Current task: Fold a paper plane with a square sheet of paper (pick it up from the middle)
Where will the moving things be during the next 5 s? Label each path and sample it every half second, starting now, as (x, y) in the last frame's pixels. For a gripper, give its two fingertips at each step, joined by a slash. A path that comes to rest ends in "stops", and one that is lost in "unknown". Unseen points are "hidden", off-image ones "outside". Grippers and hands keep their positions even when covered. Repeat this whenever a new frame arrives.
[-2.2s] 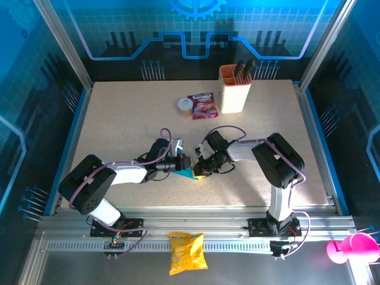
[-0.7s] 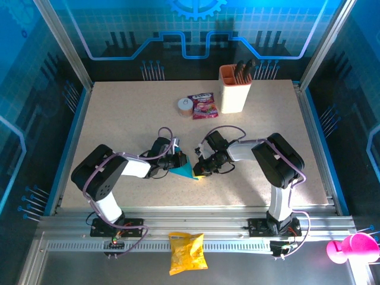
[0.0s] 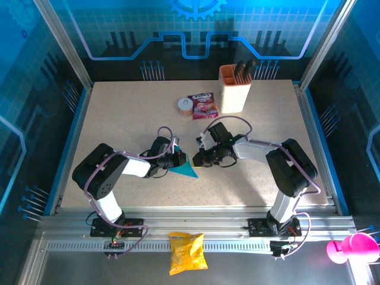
robot's left gripper: (185, 158)/(186, 158) (185, 158)/(186, 158) (185, 158)/(185, 158) (186, 159)/(187, 159) (185, 158)/(186, 158) (184, 156)/(184, 156) (183, 156)/(184, 156) (179, 154)/(180, 154) (167, 150)/(168, 148) (162, 147)/(164, 145) (155, 145)/(157, 143)
robot's right gripper: (193, 166)/(193, 166) (185, 171)/(185, 171) (189, 171)/(189, 171) (197, 175)/(197, 175) (207, 177)/(207, 177) (182, 166)/(182, 166) (188, 169)/(188, 169) (191, 168)/(191, 168) (190, 168)/(190, 168) (191, 167)/(191, 167) (194, 165)/(194, 165)

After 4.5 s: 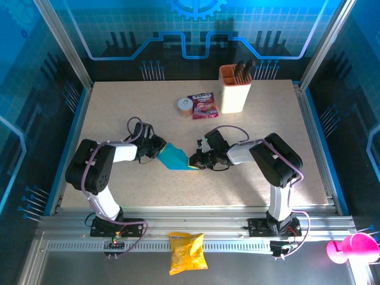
teal folded paper: (175, 159) (178, 158) (180, 158) (180, 157) (180, 157) (180, 157) (183, 157) (184, 156) (184, 154) stops
robot's left gripper: (162, 147)/(164, 145) (155, 145)/(157, 143) (186, 159)/(188, 157) (184, 159)/(186, 157) (160, 149)/(162, 147) (164, 142)/(166, 140) (179, 153)/(179, 152) (176, 149)/(176, 149) (178, 148)/(178, 148) stops
robot's right gripper: (191, 167)/(191, 167) (194, 165)/(194, 165) (194, 165)/(194, 165) (195, 165)/(195, 165) (195, 166)/(195, 166) (195, 165)/(195, 165) (198, 166)/(198, 166) (217, 176)/(217, 176) (205, 160)/(209, 162) (203, 163)/(206, 165) (196, 161)/(200, 162)

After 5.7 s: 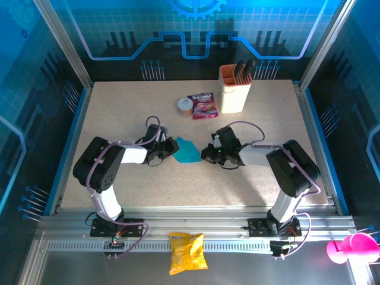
teal folded paper: (185, 151) (223, 118) hidden (210, 153) stops
robot's left gripper: (177, 148)/(178, 147) (150, 142)/(157, 135) (141, 152)/(150, 142) (141, 154)/(149, 143) (156, 154)/(166, 145) (198, 155)/(210, 150) (204, 153)/(215, 149) (206, 153)/(217, 149) (204, 157)/(215, 153) stops
robot's right gripper: (201, 157)/(201, 157) (234, 127)/(234, 127) (241, 144)/(242, 144) (194, 173)/(201, 167) (216, 152)/(227, 152) (224, 159)/(232, 163) (220, 158)/(227, 162) (220, 160)/(226, 164) (218, 159)/(224, 164) (218, 160)/(223, 164) (214, 159)/(219, 162)

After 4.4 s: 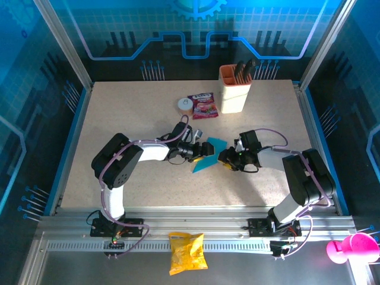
robot's left gripper: (203, 157)/(214, 153) (203, 157)/(214, 153) (203, 157)/(213, 153) (196, 157)/(207, 154) (197, 166)/(209, 173) (196, 165)/(207, 173) (200, 166)/(206, 170) (206, 170)/(206, 171) stops
robot's right gripper: (218, 160)/(223, 164) (215, 159)/(220, 163) (214, 158)/(218, 161) (216, 160)/(216, 160) (215, 160)/(215, 160) (214, 161)/(214, 161) (214, 162)/(214, 162) (213, 159)/(216, 161) (211, 140)/(211, 140) (208, 157)/(208, 157) (208, 159)/(208, 159)

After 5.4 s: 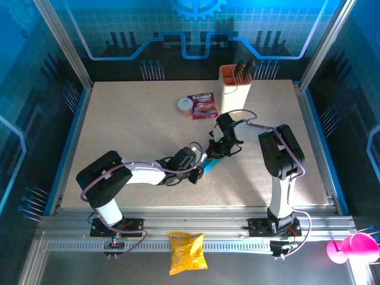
teal folded paper: (211, 158) (211, 158) (210, 157) (208, 157) (205, 157) stops
robot's left gripper: (202, 171)/(202, 171) (201, 170)/(201, 170) (199, 170)/(199, 170) (198, 169)/(198, 169) (197, 168)/(197, 168) (197, 167)/(197, 167) (194, 165)/(196, 166) (202, 165)/(202, 165) (200, 170)/(201, 170) (196, 170)/(196, 170) (201, 154)/(201, 154)
robot's right gripper: (208, 160)/(208, 160) (208, 160)/(208, 160) (207, 154)/(208, 155) (212, 157)/(212, 157) (200, 163)/(200, 163) stops

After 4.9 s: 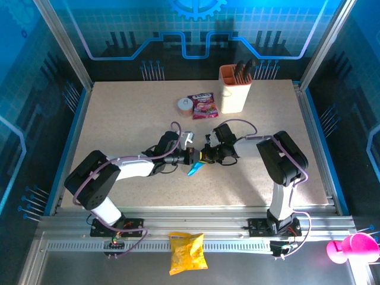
robot's left gripper: (201, 155)/(201, 155) (199, 158)/(200, 158) (197, 164)/(197, 164) (200, 164)/(200, 164) (199, 169)/(199, 169) (199, 170)/(199, 170) (198, 174)/(198, 174) (193, 180)/(193, 180) (189, 174)/(189, 174) (201, 171)/(201, 171) (199, 169)/(199, 169)

